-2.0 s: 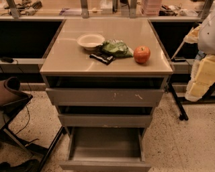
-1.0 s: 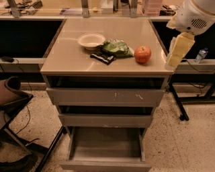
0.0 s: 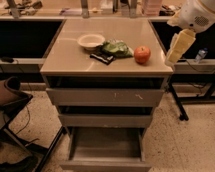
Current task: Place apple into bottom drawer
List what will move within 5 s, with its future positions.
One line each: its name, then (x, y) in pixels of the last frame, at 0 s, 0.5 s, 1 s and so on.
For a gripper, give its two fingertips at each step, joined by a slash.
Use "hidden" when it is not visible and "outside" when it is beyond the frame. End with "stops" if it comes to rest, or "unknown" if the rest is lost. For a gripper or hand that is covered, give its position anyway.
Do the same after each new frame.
red apple: (142, 54) (142, 54) (142, 54) (142, 54) (142, 54) (142, 54) (142, 54) (142, 54) (142, 54) (142, 54) (150, 53)
robot gripper: (168, 64)/(168, 23) (165, 59)/(163, 24) (158, 53)/(155, 21) (155, 55)/(154, 24) (149, 56)/(150, 29) (147, 59)/(150, 35) (144, 63)/(146, 42) (142, 64)/(143, 44) (139, 64)/(140, 47) (137, 62)/(140, 49) (144, 61)/(147, 47)

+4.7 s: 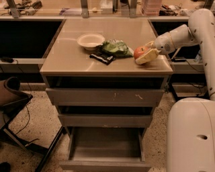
red apple: (142, 54) (154, 52) (162, 42) (168, 28) (174, 14) (154, 36) (129, 67) (114, 92) (114, 104) (114, 115) (115, 133)
robot gripper: (137, 62)/(140, 49) (148, 60)/(151, 46) (154, 52)/(158, 35) (157, 41)/(164, 19) (160, 31)/(170, 3) (141, 49)/(151, 26) (118, 77)/(127, 59) (105, 100)/(113, 86) (105, 111)/(113, 97) (106, 122)/(113, 109) (107, 139)/(115, 127)

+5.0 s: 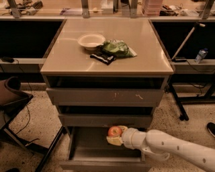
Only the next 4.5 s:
red apple: (115, 133) (114, 142) (113, 147) (112, 150) (111, 153) (113, 151) (115, 150) stops
robot gripper: (107, 139)/(115, 127) (107, 147)/(114, 137) (106, 152)/(114, 142) (105, 154)/(114, 145) (104, 157)/(114, 148) (107, 154)/(116, 147) (109, 153)/(118, 146) (109, 153)/(118, 146) (106, 155)/(123, 146) (104, 157)/(127, 146)

